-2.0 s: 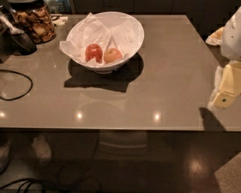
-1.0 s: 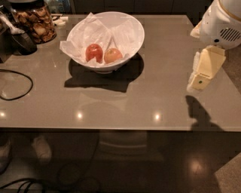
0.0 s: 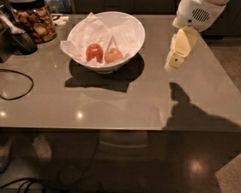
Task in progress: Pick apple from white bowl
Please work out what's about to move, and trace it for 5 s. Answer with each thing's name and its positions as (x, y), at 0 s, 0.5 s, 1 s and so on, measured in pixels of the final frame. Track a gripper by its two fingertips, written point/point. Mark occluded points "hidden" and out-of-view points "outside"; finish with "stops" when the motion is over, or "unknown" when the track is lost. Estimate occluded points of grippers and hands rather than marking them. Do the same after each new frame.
robot gripper: (170, 70)/(174, 50) (164, 66)/(169, 46) (148, 58)/(153, 39) (139, 56)/(143, 37) (133, 52)/(137, 34) (125, 48)/(128, 31) (120, 46)/(123, 30) (118, 47)/(121, 32) (116, 49)/(119, 35) (114, 52)/(116, 38) (112, 55)/(114, 41)

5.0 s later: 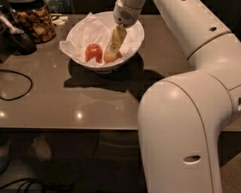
robot gripper: (112, 55)/(114, 41) (112, 56)/(114, 42) (111, 57)/(113, 43) (111, 58)/(113, 44) (111, 60)/(112, 46) (111, 62)/(112, 48) (111, 63)/(113, 49) (111, 64)/(113, 51) (111, 64)/(112, 51) (110, 65)/(111, 52) (110, 66)/(111, 54)

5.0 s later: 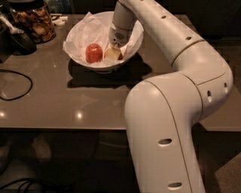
yellow-red apple: (114, 56) (113, 56) (113, 55) (114, 52) (113, 48) (112, 46) (111, 45) (111, 41) (112, 36) (111, 29) (108, 25)
robot gripper: (110, 66)/(111, 54) (110, 64)/(112, 55) (110, 64)/(112, 55) (111, 61)/(112, 51) (110, 59)/(112, 48) (108, 57)/(111, 46) (106, 57)/(109, 45) (107, 51)/(109, 41) (108, 46)/(110, 35) (107, 39)/(109, 29) (103, 35)/(106, 25)

